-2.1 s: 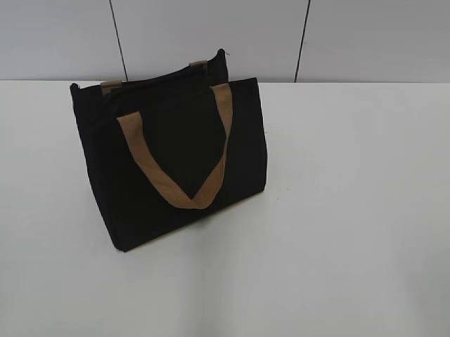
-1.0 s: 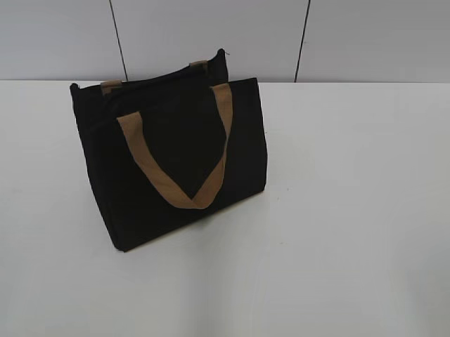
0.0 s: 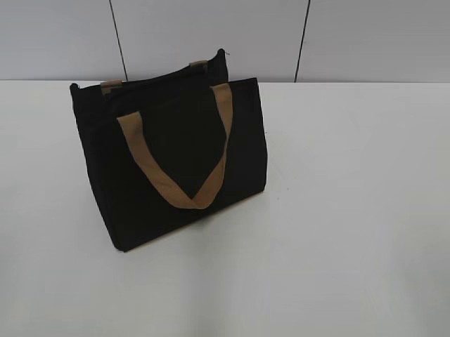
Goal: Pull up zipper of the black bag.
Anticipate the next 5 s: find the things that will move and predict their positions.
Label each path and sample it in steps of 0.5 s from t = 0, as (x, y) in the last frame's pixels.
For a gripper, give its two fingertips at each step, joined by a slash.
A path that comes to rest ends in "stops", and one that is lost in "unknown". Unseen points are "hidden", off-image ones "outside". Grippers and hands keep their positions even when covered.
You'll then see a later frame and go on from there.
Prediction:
metal zipper pull with ring: hidden hidden hidden hidden hidden hidden hidden hidden (73, 123) (59, 103) (71, 111)
robot's left gripper: outside outside (2, 140)/(35, 160) (60, 170)/(80, 193) (89, 175)/(105, 196) (107, 167)/(120, 184) (117, 167)/(128, 183) (119, 180)/(122, 183) (102, 163)/(103, 164) (64, 131)/(65, 133) (65, 127)/(66, 128)
robot's right gripper: outside outside outside outside outside outside outside outside outside (428, 35)/(449, 20) (220, 27)/(243, 23)

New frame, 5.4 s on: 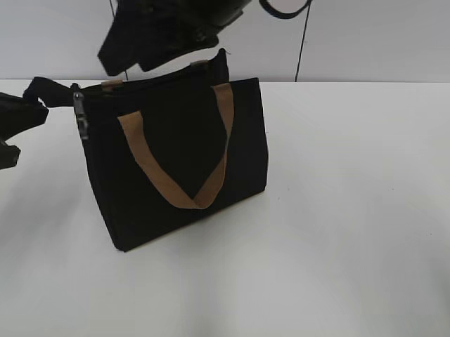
metal zipper pull with ring: (81, 117) (84, 114) (86, 112) (88, 112) hidden hidden hidden (91, 112) hidden hidden (142, 79)
robot's left gripper: (47, 111)/(49, 112) (33, 91)/(35, 93) (29, 72)/(31, 74) (17, 63)/(19, 64) (17, 63)/(19, 64) (23, 62)/(24, 63) (21, 62)/(23, 64) (21, 62)/(23, 64) (18, 62)/(20, 64) (7, 67)/(9, 69) (6, 96)/(8, 97)
robot's right gripper: (106, 64)/(136, 60) (79, 84)/(109, 77) (62, 102)/(91, 90) (73, 110)/(92, 101) (77, 119)/(95, 111) (77, 116)/(95, 108) (74, 106)/(95, 101) (79, 115)/(97, 109) (86, 110)/(90, 109) (105, 99)/(110, 97) (152, 93)/(156, 92)

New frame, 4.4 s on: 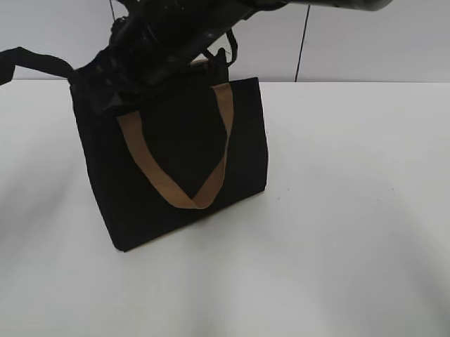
metal zipper pull with ring: hidden (131, 80) (184, 74) (212, 74) stops
robot's left gripper: (7, 65)/(9, 66) (8, 94)/(10, 96) outside outside (2, 96)/(13, 104) (6, 73)/(53, 94) outside/(1, 117) outside outside outside outside
robot's right gripper: (97, 102)/(102, 100) (146, 95)/(150, 94) (190, 86)/(193, 85) (247, 59)/(247, 59) (248, 52)/(259, 48) (251, 26)/(276, 16) (305, 28)/(330, 10) (393, 3)/outside outside outside outside

